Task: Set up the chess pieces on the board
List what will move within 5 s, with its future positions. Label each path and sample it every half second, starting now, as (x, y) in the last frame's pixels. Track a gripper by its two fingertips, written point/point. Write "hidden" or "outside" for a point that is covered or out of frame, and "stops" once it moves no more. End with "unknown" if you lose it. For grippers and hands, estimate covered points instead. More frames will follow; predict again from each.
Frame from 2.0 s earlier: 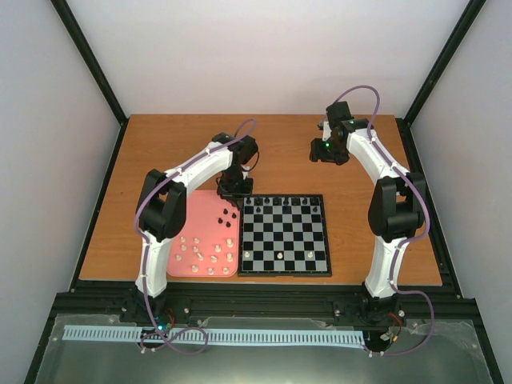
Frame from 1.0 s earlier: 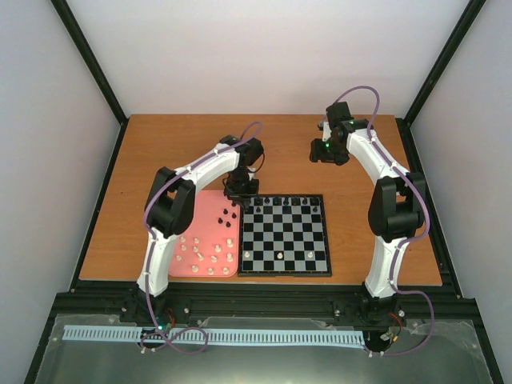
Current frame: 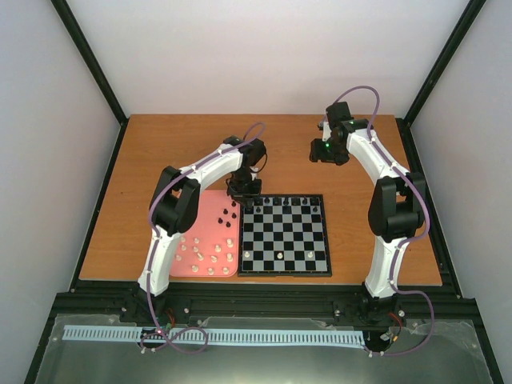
black pawn: (234, 204) (234, 204) (234, 204) (234, 204) (234, 204) (233, 203) (239, 202) (253, 200) (264, 205) (268, 210) (266, 209)
robot's left gripper: (247, 207)/(251, 207) (243, 208)/(250, 209) (236, 198)/(248, 199) (222, 197)/(232, 197) (226, 204)/(235, 204) (230, 205)/(236, 205) (233, 203)/(235, 203) (241, 197)/(242, 197) (272, 209)/(274, 209) (269, 213)/(270, 214) (266, 208)/(268, 209)

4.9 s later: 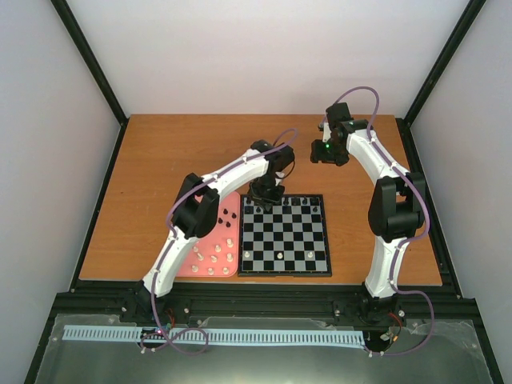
black pawn: (226, 211) (226, 211) (226, 211) (226, 211) (226, 211) (226, 211) (226, 211) (225, 210) (225, 207) (224, 205) (251, 197)
robot's left gripper: (266, 209)/(268, 209) (267, 208)/(269, 208) (264, 210)/(268, 211) (263, 210)/(270, 212) (261, 193)/(276, 196) (220, 198)/(235, 199) (219, 211)/(230, 211) (222, 212)/(229, 212) (224, 212)/(226, 212) (223, 209)/(225, 209) (252, 196)/(254, 197)

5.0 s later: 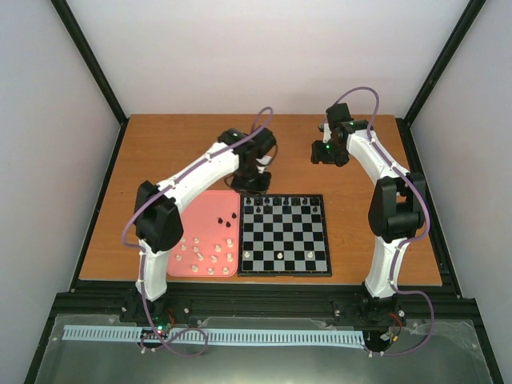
black pawn: (254, 196) (275, 208) stops
robot's left gripper: (257, 198)/(259, 198) (276, 208)/(277, 209) (277, 209)/(279, 209) (276, 212)/(278, 213) (274, 213)/(278, 214) (276, 210)/(279, 211) (275, 210)/(278, 211) (274, 207)/(278, 208) (276, 208)/(280, 209) (275, 204)/(281, 206) (249, 180)/(265, 183)

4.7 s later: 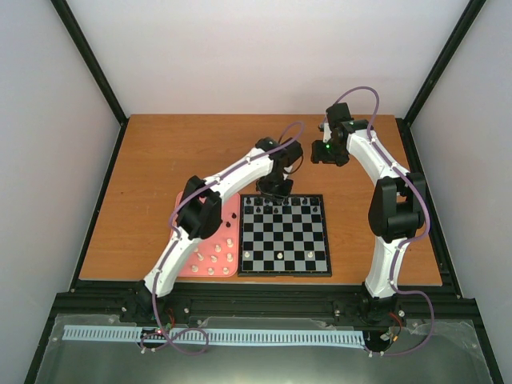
robot's left gripper: (273, 200)/(279, 202) (218, 189)/(234, 190) (170, 190)/(190, 183) (158, 196)/(187, 184) (160, 192)/(189, 181) (161, 192)/(190, 181) (162, 192)/(190, 182) (162, 192)/(190, 181) stops
robot's right gripper: (312, 160)/(327, 161) (312, 160)/(327, 161) (265, 150)/(280, 146) (222, 211)/(234, 205) (225, 217)/(235, 212) (228, 215)/(236, 211) (230, 214)/(237, 211) (231, 216)/(236, 214) (233, 216)/(234, 215) (254, 184)/(255, 183) (290, 204)/(291, 204)

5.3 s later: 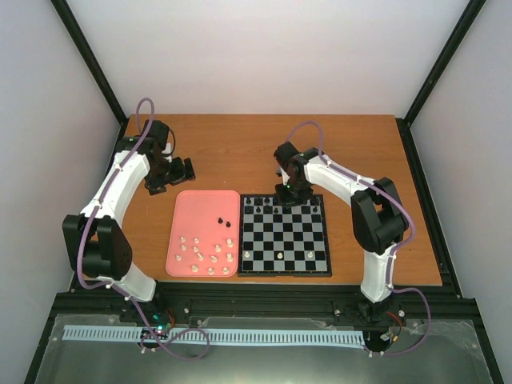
robot's right gripper: (287, 206)/(288, 206) (286, 208)/(287, 208) (287, 210)/(289, 210) (281, 207)/(295, 205) (222, 208)/(234, 203) (221, 224)/(231, 220) (223, 227)/(230, 224) (225, 225)/(229, 223) (227, 224)/(228, 224) (237, 199)/(238, 199) (296, 209)/(297, 209)

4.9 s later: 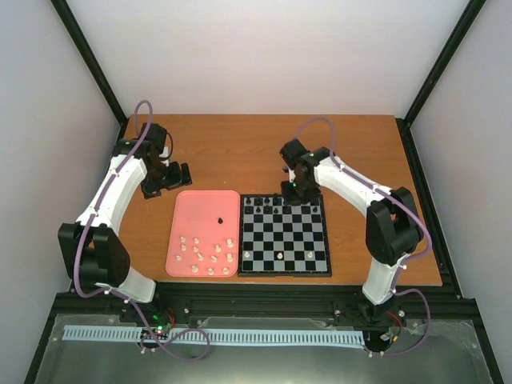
robot's right gripper: (291, 202)/(293, 202) (295, 210)/(297, 210) (297, 211)/(298, 211) (293, 209)/(301, 209) (278, 192)/(290, 190) (219, 214)/(231, 209) (215, 217)/(225, 213) (217, 221)/(224, 218) (219, 220)/(221, 219) (221, 219)/(222, 218) (254, 183)/(255, 183)

